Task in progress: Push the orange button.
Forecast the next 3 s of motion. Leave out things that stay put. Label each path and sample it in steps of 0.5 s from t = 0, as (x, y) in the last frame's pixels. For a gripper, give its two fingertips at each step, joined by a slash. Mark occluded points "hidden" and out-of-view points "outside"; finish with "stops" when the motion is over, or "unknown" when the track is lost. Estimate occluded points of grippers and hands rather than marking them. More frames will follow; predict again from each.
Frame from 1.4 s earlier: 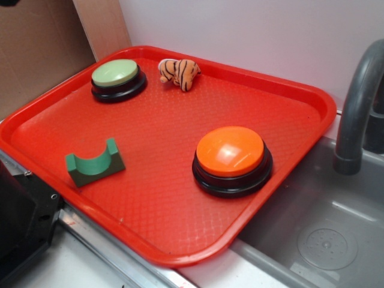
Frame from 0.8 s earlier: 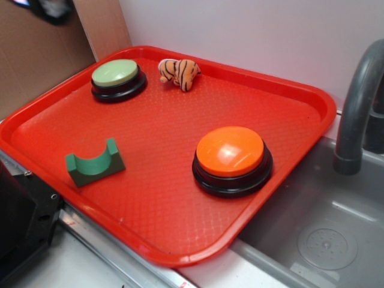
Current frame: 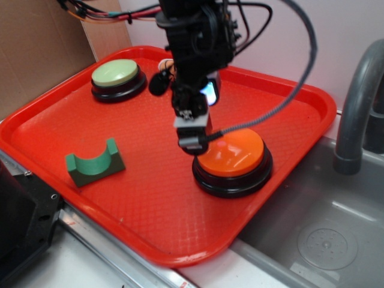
robot's right gripper: (218, 107)/(210, 144) (232, 125)/(220, 164) (229, 130)/(218, 169) (217, 103)/(207, 142) (221, 111)/(210, 150) (229, 130)/(216, 168) (218, 117)/(207, 155)

